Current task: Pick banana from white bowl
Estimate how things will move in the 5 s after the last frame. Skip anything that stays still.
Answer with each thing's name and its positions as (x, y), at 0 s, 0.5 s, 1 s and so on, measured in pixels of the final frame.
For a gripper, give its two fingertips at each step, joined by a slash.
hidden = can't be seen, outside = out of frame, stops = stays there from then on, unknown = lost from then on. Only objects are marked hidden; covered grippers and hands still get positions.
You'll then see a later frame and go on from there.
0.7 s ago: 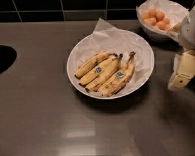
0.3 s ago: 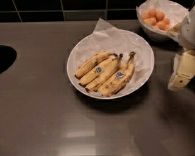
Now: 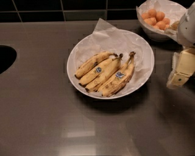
robot gripper with cream fingers: (165, 32)/(171, 87) (147, 35)/(158, 88) (137, 37)/(152, 89) (128, 39)/(148, 90) (116, 40)/(141, 89) (114, 45)/(136, 87) (113, 50)/(132, 85) (112, 54)/(128, 84) (112, 57)/(127, 83) (112, 60)/(126, 84) (111, 63)/(125, 86)

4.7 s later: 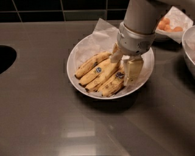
robot gripper with cream fingers: (112, 61)/(126, 85) (111, 64)/(125, 86) (111, 67)/(124, 87) (111, 70)/(123, 88) (111, 71)/(124, 89) (112, 73)/(124, 90) (112, 74)/(124, 90) (112, 75)/(123, 90) (112, 77)/(122, 89) (113, 78)/(121, 89) (113, 79)/(121, 88)

